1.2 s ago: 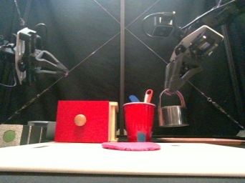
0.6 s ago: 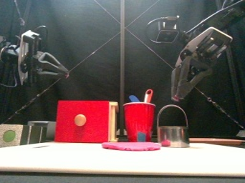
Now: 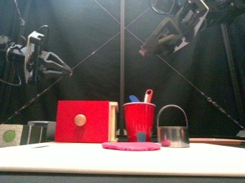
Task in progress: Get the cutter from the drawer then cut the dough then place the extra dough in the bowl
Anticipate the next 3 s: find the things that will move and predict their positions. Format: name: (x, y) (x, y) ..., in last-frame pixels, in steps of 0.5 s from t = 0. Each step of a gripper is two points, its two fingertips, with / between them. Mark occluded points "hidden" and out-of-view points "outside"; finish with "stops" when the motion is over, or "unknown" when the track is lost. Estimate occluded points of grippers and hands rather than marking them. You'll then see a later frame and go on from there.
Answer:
robot's left gripper: (63, 76)/(65, 67) (70, 79)/(73, 71) (71, 81)/(74, 75) (70, 83)/(73, 77) (83, 87)/(87, 85) (92, 97)/(95, 98) (94, 104)/(95, 104)
robot's right gripper: (150, 41)/(145, 51) (144, 47)/(140, 58) (126, 74)/(123, 82) (106, 94)/(106, 98) (98, 94)/(98, 97) (92, 96)/(92, 97) (84, 111)/(84, 112)

